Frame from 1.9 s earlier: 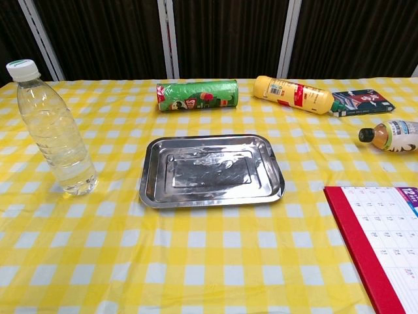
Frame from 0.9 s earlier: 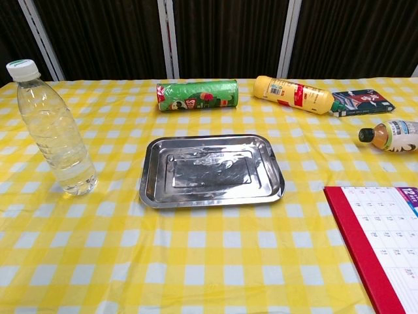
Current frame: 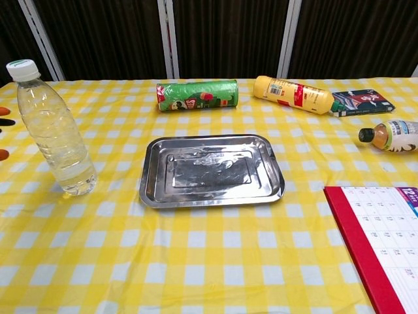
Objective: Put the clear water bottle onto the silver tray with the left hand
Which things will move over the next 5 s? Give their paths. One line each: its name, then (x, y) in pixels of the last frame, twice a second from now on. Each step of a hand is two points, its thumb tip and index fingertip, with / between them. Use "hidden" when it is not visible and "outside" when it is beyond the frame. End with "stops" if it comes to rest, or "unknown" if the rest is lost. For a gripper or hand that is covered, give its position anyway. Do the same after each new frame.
clear water bottle: (56, 133) (56, 133) (60, 130) (67, 114) (82, 88) (139, 93) (198, 110) (202, 93) hidden hidden (34, 42)
left robot hand: (7, 154)/(8, 111) (61, 157)/(59, 116) (80, 148)/(80, 128) (88, 134)/(87, 113) (105, 112)/(104, 89) (160, 117)/(159, 94) (218, 131)/(214, 110) (222, 114)/(219, 94) outside outside (57, 64)/(56, 44)

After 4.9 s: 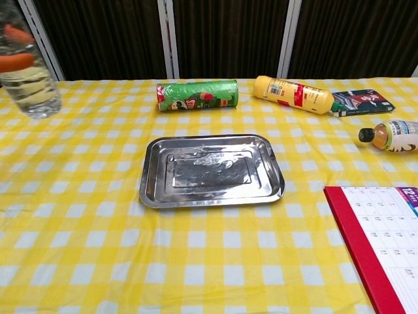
clear water bottle: (10, 38) (133, 59) (98, 38) (44, 13) hidden hidden (69, 0) (42, 0) hidden (36, 5) (66, 27)
left robot hand: (32, 60)/(31, 41) (157, 81)/(155, 60) (125, 65)/(124, 42) (73, 41)/(72, 17) outside outside (98, 2)/(95, 0) (70, 12)/(72, 0) outside outside (94, 49)/(95, 36)

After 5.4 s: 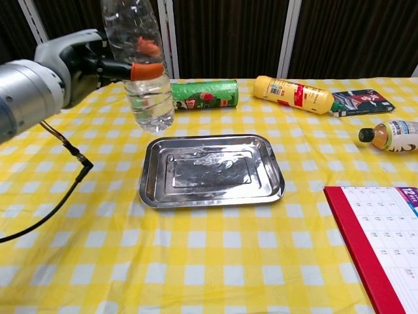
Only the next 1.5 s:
clear water bottle: (136, 45) (187, 103) (206, 121) (207, 125)
left robot hand: (162, 69)/(158, 52) (207, 123)/(201, 103) (225, 141)/(220, 120) (224, 152)/(214, 113)

